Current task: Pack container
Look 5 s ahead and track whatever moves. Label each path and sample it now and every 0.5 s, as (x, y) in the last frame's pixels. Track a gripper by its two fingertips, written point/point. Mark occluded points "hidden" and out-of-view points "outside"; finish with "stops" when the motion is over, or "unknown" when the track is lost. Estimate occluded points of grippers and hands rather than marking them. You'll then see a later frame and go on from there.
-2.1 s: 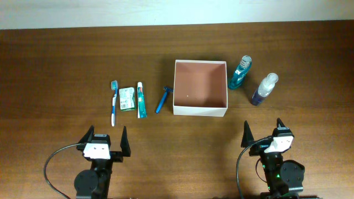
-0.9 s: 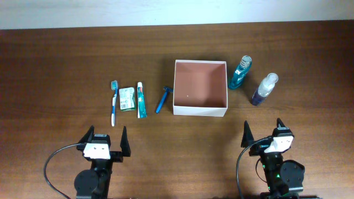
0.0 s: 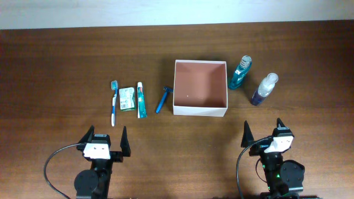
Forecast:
robot's right gripper: (246, 122)/(274, 120) (245, 122)/(272, 119) (234, 127)/(257, 115) (254, 79)/(286, 76) (261, 77)/(290, 80) (262, 81)/(287, 85) (258, 76)/(274, 77) (260, 77)/(271, 77) (265, 75)/(277, 76) (261, 75)/(277, 78) (261, 75)/(275, 78)

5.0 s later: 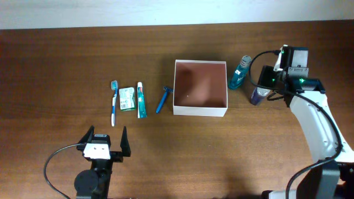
clear pump bottle with dark blue liquid: (263, 90) (262, 92) (259, 93) (251, 86) (230, 82) hidden hidden hidden hidden hidden hidden
robot's right gripper: (261, 74)/(276, 78) (264, 77)/(270, 78) (265, 78)/(269, 79) (249, 71)/(253, 71) (216, 59)/(220, 58) (208, 55)/(212, 54) (211, 57)/(215, 56) (212, 59)/(216, 58) (208, 60)/(221, 57) (206, 58)/(225, 55) (221, 43)/(248, 42)

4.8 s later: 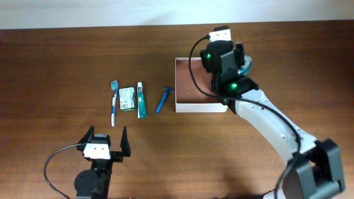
robot's right gripper: (211, 47)/(235, 44) (252, 51)/(276, 57) (249, 54)/(267, 60) (239, 55)/(257, 60) (237, 55)/(259, 57) (238, 54)/(263, 55) (240, 54)/(266, 54) (239, 49)/(264, 51) (235, 59)/(251, 60) (243, 60)/(250, 61) (246, 60)/(254, 60)

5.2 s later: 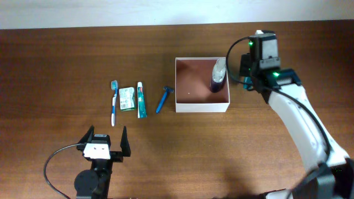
teal mouthwash bottle: (252, 76) (248, 79) (229, 87) (226, 90) (223, 91) stops
robot's left gripper: (94, 126)/(124, 127) (94, 126)/(124, 127) (94, 126)/(124, 127) (94, 126)/(124, 127) (94, 126)/(124, 127) (94, 126)/(124, 127) (94, 126)/(124, 127) (93, 122)/(124, 124) (89, 98)/(121, 100) (111, 90)/(136, 93) (113, 100)/(136, 100)
robot's right gripper: (251, 59)/(258, 60) (244, 62)/(252, 62) (221, 71)/(228, 70) (214, 74)/(230, 71) (216, 68)/(234, 65) (281, 59)/(311, 68) (295, 64)/(325, 76) stops

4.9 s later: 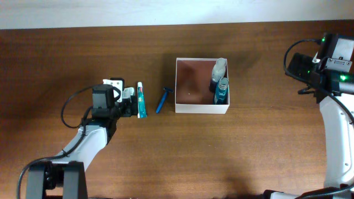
green and white soap packet: (127, 99) (127, 99) (127, 99) (128, 98) (128, 98) (140, 93) (159, 85) (184, 81) (193, 77) (189, 84) (189, 82)
robot's left gripper: (113, 98)/(136, 98) (115, 100)/(137, 99) (120, 98)/(135, 97) (120, 100)/(135, 100) (123, 97)/(132, 97) (120, 93)/(130, 92) (148, 82)/(158, 84) (179, 80)/(189, 85) (188, 74)/(198, 78) (182, 69)/(201, 76) (121, 74)/(147, 73)

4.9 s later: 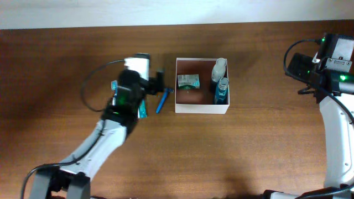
small toothpaste tube: (142, 101) (142, 101) (141, 101) (143, 101) (165, 87) (188, 74) (191, 82) (194, 91) (195, 95) stops
robot's left gripper: (136, 66)/(161, 68) (120, 91)/(143, 89) (136, 94)/(145, 94) (139, 98)/(147, 98) (142, 88)/(143, 88) (188, 74)/(190, 74) (180, 69)/(198, 76) (142, 88)/(162, 90) (147, 98)/(164, 100) (154, 100)/(166, 102) (159, 103)/(161, 103)

